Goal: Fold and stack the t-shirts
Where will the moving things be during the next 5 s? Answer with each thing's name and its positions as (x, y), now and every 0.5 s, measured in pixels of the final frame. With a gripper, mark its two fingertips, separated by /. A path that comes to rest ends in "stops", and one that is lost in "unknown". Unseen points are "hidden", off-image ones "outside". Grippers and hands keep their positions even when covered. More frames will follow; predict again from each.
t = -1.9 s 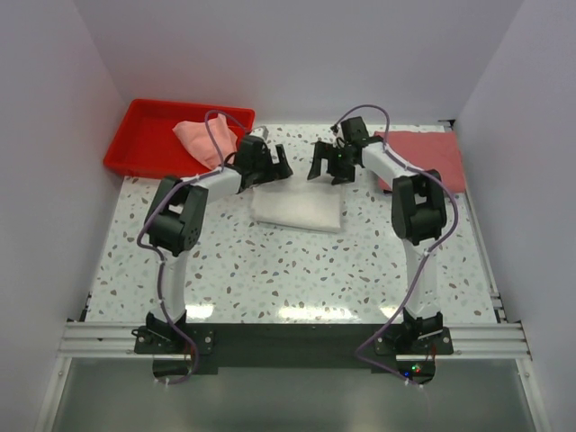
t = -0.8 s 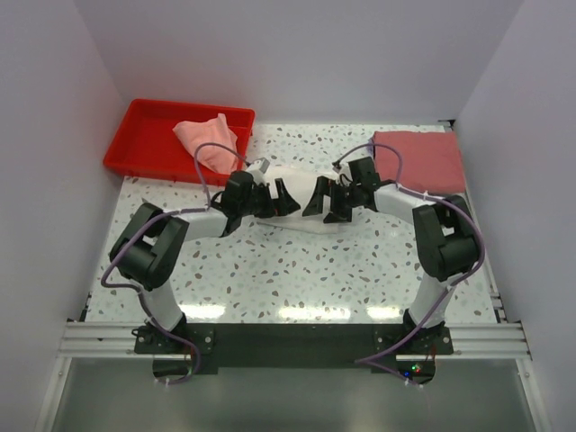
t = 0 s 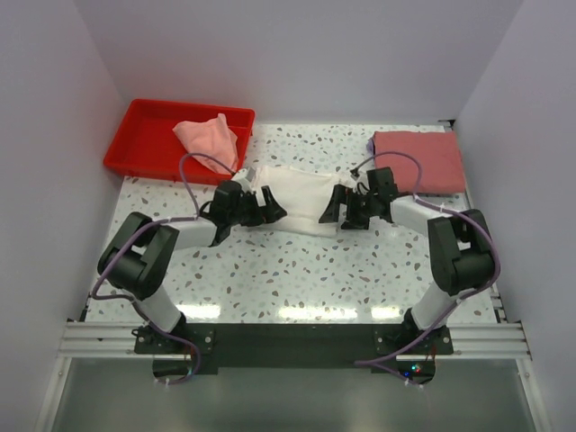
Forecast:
folded white t-shirt: (296, 200) (292, 201) (290, 202) (290, 202) (289, 201) (294, 198) (314, 191) (343, 180) (370, 162) (379, 153) (381, 149)
robot's left gripper: (263, 215)/(285, 212) (239, 195)/(264, 191) (206, 238)/(232, 227) (205, 243)/(231, 232) (205, 243)/(231, 232) (203, 245)/(229, 233) (197, 246)/(224, 234) stops
robot's right gripper: (320, 220)/(340, 226) (339, 204)/(364, 210) (323, 207)/(349, 215) (318, 209)/(343, 215) (318, 208)/(331, 211) (322, 201)/(325, 201) (347, 175)/(349, 174) (374, 152)/(376, 150) (389, 133)/(391, 131) (396, 119)/(398, 118) (395, 114)/(398, 113)

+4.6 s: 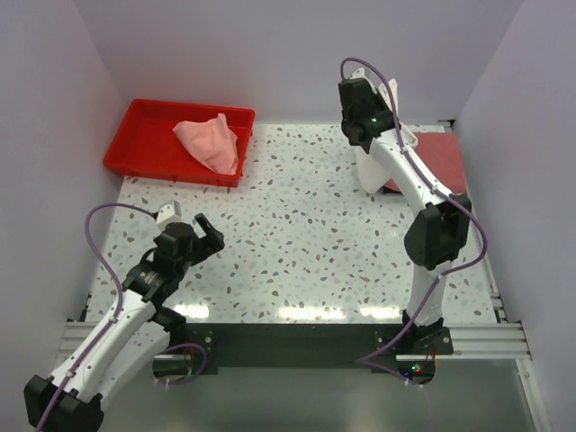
folded white t-shirt: (381, 151) (382, 149) (389, 151) (397, 156) (405, 160) (410, 162) (413, 163) stops
robot's right gripper: (395, 118)/(397, 117) (396, 113)/(399, 112) (413, 113)/(416, 112) (427, 125)/(429, 125) (442, 139)/(444, 139) (449, 148)/(451, 148) (448, 156)/(459, 157) (451, 155)/(480, 162) (463, 160)/(492, 170) (477, 140)/(507, 158) (372, 170)/(402, 177)

